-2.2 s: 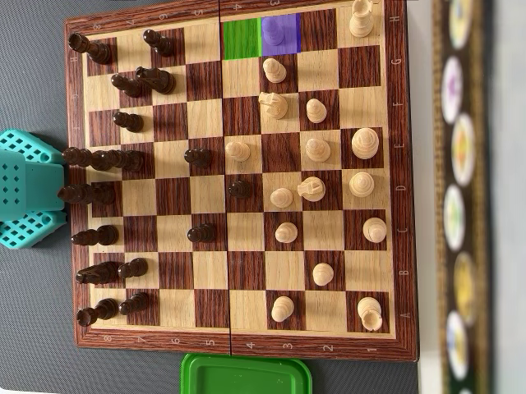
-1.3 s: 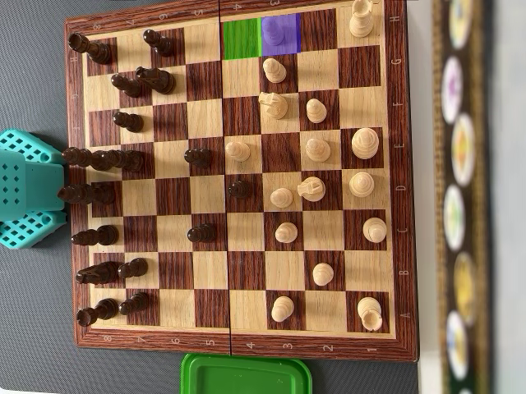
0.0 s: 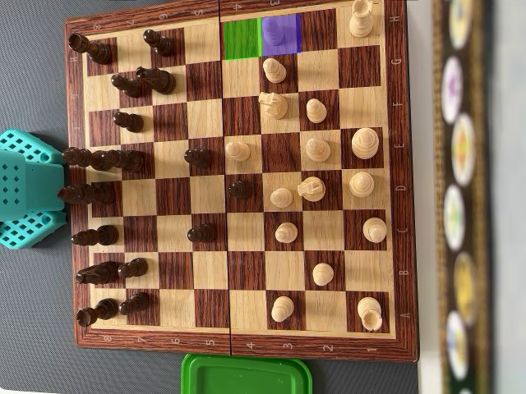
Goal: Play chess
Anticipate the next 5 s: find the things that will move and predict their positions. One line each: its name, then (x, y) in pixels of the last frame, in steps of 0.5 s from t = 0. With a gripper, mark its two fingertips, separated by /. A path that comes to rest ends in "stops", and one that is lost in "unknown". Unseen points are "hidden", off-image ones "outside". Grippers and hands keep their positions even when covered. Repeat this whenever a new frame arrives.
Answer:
teal robot gripper: outside outside outside outside (85, 62)/(103, 84) (110, 49)/(129, 71) (165, 39)/(181, 62) (211, 19)/(226, 43) (227, 15)/(240, 40) (237, 18)/(250, 42) (257, 19)/(268, 42)

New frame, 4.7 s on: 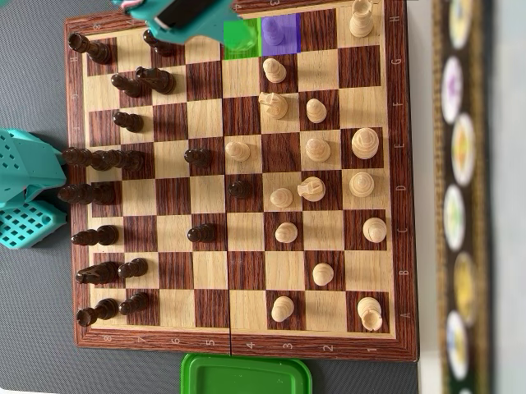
white chess pawn: (273, 31) (273, 31) (273, 31) (273, 31) (273, 31) (273, 31) (274, 25) (262, 26) (243, 32) (233, 31) (232, 28)
teal robot gripper: (244, 18)/(256, 41) (265, 20)/(276, 43) (276, 24)/(287, 46) (278, 27)/(290, 48) (278, 27)/(286, 44) (278, 27)/(281, 39) (277, 22)/(280, 33) (265, 22)/(268, 33) (246, 28)/(249, 39) (236, 26)/(239, 37) (236, 23)/(238, 35)

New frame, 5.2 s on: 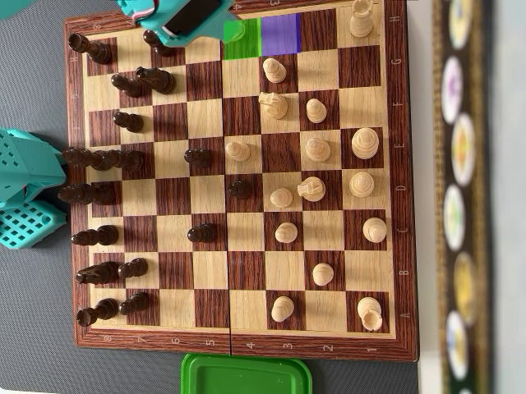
teal robot gripper: (236, 24)/(238, 35) (240, 19)/(242, 30) (240, 23)/(242, 34) (239, 27)/(242, 39) (239, 26)/(246, 43) (239, 21)/(249, 42) (242, 6)/(252, 20) (211, 0)/(225, 5) (159, 45)/(166, 50) (121, 97)/(123, 104) (110, 143)/(111, 149)

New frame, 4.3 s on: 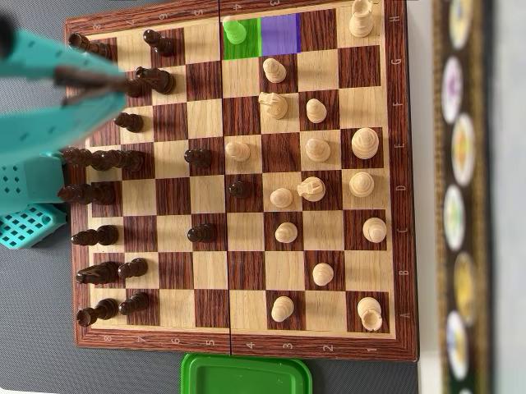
teal robot gripper: (126, 79)/(127, 85) (115, 125)/(115, 131) (104, 171)/(103, 177) (97, 199)/(96, 204) outside outside outside outside outside outside outside

